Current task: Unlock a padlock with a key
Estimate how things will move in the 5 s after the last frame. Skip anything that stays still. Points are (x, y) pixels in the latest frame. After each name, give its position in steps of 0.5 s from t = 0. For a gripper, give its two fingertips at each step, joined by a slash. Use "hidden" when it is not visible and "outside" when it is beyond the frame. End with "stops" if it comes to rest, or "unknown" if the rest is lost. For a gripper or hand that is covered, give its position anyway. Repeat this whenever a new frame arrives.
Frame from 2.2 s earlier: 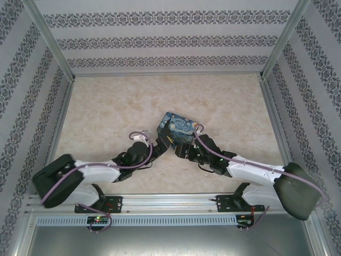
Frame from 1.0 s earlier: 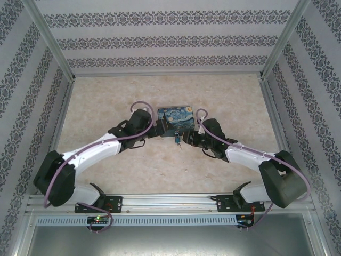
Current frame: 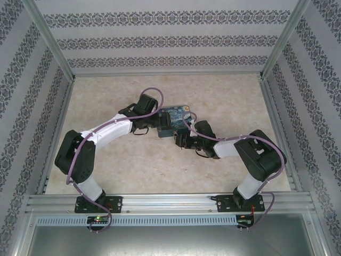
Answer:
blue Starry Night tin box: (175, 121) (172, 121) (173, 121) (174, 121) (175, 122) (175, 121) (174, 121) (174, 121) (174, 121) (174, 121) (168, 120)
small silver key: (180, 146) (176, 144) (177, 144) (177, 144) (177, 144) (174, 141) (170, 139) stops
robot's left gripper: (150, 122)/(167, 120) (151, 122)/(168, 120) (149, 122)/(166, 120) (146, 122)/(163, 122) (146, 124)/(165, 127) stops
robot's right gripper: (175, 139)/(180, 139) (175, 139)/(177, 139) (177, 139)/(177, 139) (179, 140)/(179, 140) (180, 139)/(180, 139) (180, 137)/(181, 138) (179, 138)/(180, 139) (174, 138)/(177, 140) (172, 136)/(175, 138) (172, 135)/(174, 137) (171, 136)/(171, 137)

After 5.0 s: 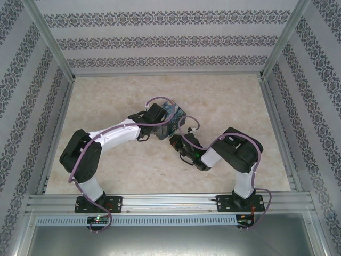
small blue padlock: (172, 134) (172, 134) (172, 134) hidden hidden hidden hidden hidden hidden (178, 126) (185, 126)
small silver key: (169, 137) (168, 137) (168, 137) hidden hidden hidden hidden (169, 137) (171, 134) (173, 132) (179, 132)
robot's right gripper: (171, 137)/(171, 137) (176, 139)/(176, 140) (174, 135)/(178, 140) (170, 133)/(174, 137) (170, 134)/(174, 137) (170, 134)/(174, 137) (170, 131)/(175, 135) (172, 131)/(173, 131) (174, 131)/(175, 131) (176, 126)/(176, 127) (184, 126)/(184, 126)

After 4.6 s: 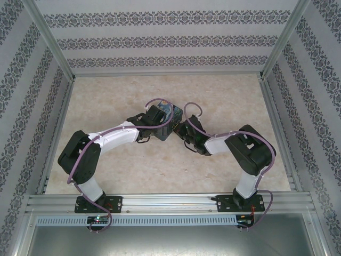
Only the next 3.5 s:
small blue padlock: (178, 126) (189, 128) (208, 133) (208, 135) stops
small silver key: (173, 131) (183, 132) (201, 136) (204, 140) (206, 143) stops
robot's left gripper: (147, 126)/(165, 128) (147, 126)/(165, 128) (147, 127)/(166, 128) (143, 122)/(162, 123) (104, 113)/(125, 110) (82, 119)/(102, 115) (95, 126)/(113, 123) (100, 120)/(118, 119)
robot's right gripper: (177, 126)/(177, 126) (187, 126)/(187, 126) (207, 132)/(207, 133) (217, 125)/(224, 139) (235, 108)/(251, 120) (236, 116)/(255, 122) (229, 117)/(248, 121) (223, 113)/(242, 115)

